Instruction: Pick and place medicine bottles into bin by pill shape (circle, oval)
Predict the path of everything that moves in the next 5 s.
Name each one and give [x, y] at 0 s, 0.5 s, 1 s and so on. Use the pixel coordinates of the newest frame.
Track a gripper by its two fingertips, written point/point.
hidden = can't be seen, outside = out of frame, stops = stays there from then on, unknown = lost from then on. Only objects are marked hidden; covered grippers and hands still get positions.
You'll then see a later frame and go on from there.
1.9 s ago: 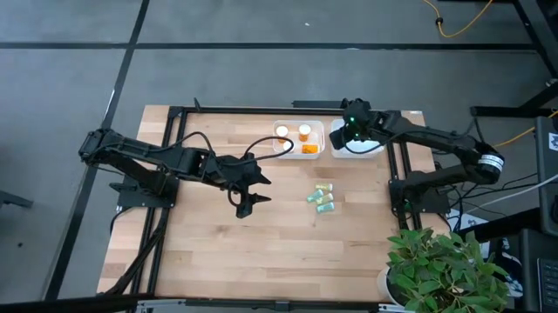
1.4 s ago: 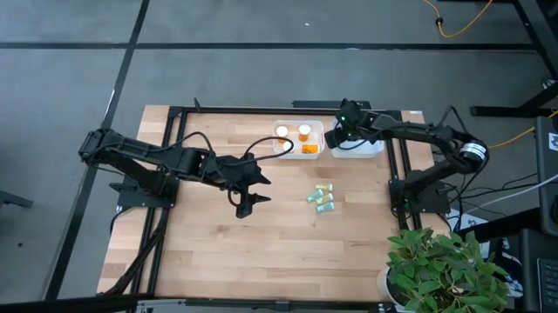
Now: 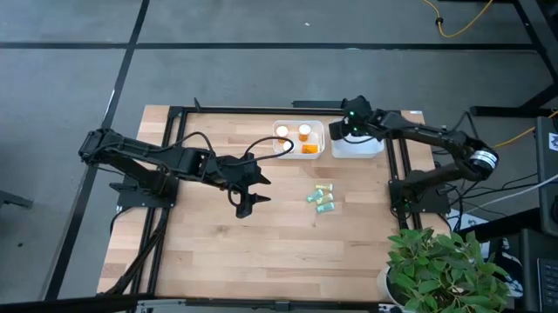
robot's right gripper: [338, 128]/[347, 126] [324, 153]/[328, 147] [325, 183]/[328, 175] [325, 188]/[328, 180] [326, 190]/[330, 182] [326, 189]/[329, 184] [335, 178]/[339, 174] [356, 155]/[362, 153] [356, 149]/[362, 147] [352, 147]/[359, 145] [349, 147]/[359, 145]

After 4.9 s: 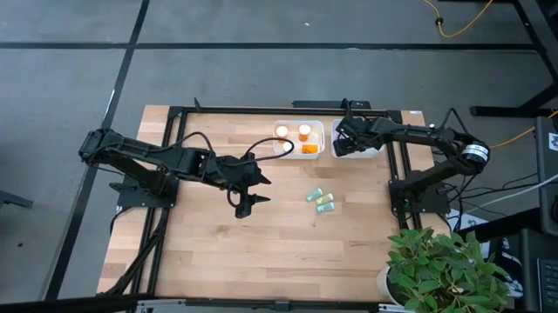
robot's right gripper: [350, 147]/[359, 144] [343, 150]/[352, 146] [318, 173]/[321, 166] [309, 193]/[311, 185] [310, 199]/[311, 189] [313, 200]/[313, 191] [313, 194]/[314, 189] [340, 151]/[344, 147] [343, 139]/[347, 137] [347, 142]/[351, 140] [345, 142]/[352, 140]

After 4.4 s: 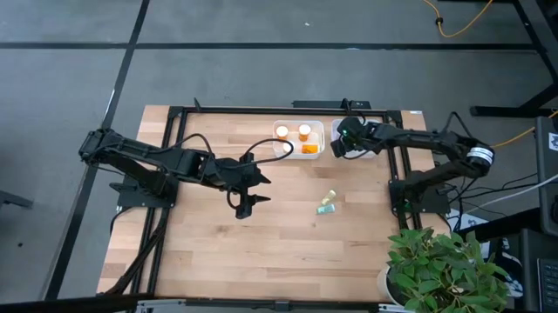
robot's right gripper: [347, 142]/[351, 140] [346, 142]/[351, 140] [342, 137]/[350, 134] [329, 141]/[335, 138] [323, 190]/[324, 183] [329, 199]/[330, 190] [329, 201]/[328, 193] [328, 202]/[328, 195] [338, 179]/[341, 175] [353, 144]/[357, 142] [354, 141]/[358, 139]

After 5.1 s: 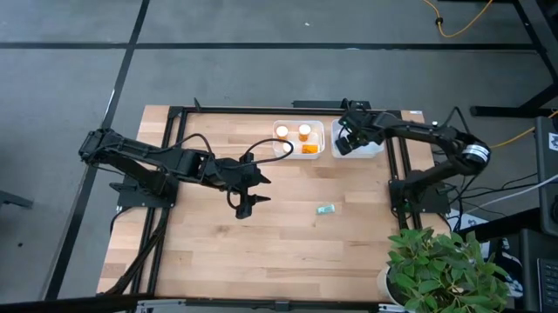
robot's right gripper: [354, 141]/[358, 139] [352, 142]/[356, 140] [350, 142]/[357, 139] [351, 132]/[359, 128] [335, 142]/[339, 136] [329, 172]/[330, 165] [327, 196]/[328, 188] [328, 213]/[328, 205] [328, 214]/[328, 205] [328, 211]/[329, 205] [342, 178]/[345, 174]

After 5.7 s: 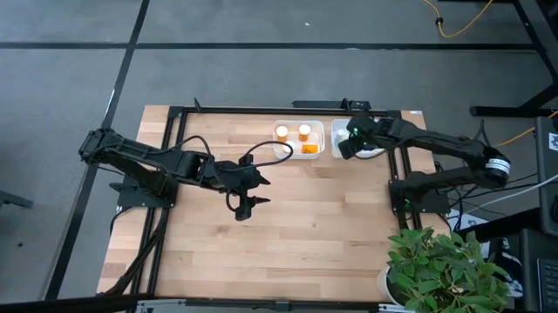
robot's left gripper: [270, 184]/[270, 199] [270, 184]/[270, 200] [270, 184]/[270, 200] [270, 184]/[270, 200] [270, 183]/[270, 199] [271, 171]/[272, 185] [272, 170]/[273, 185] [274, 164]/[276, 179] [255, 152]/[258, 168] [239, 157]/[241, 172] [213, 142]/[214, 158]
robot's right gripper: [353, 143]/[358, 141] [349, 145]/[354, 143] [346, 145]/[350, 142] [344, 145]/[352, 142] [342, 140]/[350, 137] [340, 135]/[349, 134] [314, 143]/[320, 138] [307, 162]/[310, 155] [313, 158]/[315, 149] [323, 165]/[323, 157] [355, 157]/[353, 149]

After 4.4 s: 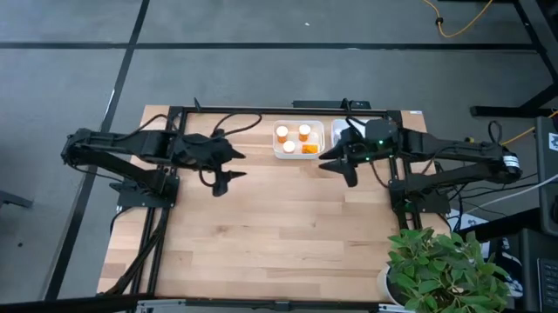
robot's left gripper: [246, 158]/[248, 173] [219, 146]/[221, 161] [191, 136]/[191, 151] [192, 142]/[192, 156] [209, 156]/[209, 170] [217, 164]/[215, 177] stops
robot's right gripper: [319, 166]/[319, 158] [348, 158]/[346, 150] [364, 158]/[363, 150] [365, 163]/[363, 155] [363, 166]/[361, 158] [367, 166]/[365, 159] [364, 171]/[362, 163] [354, 177]/[353, 169] [354, 185]/[352, 175] stops

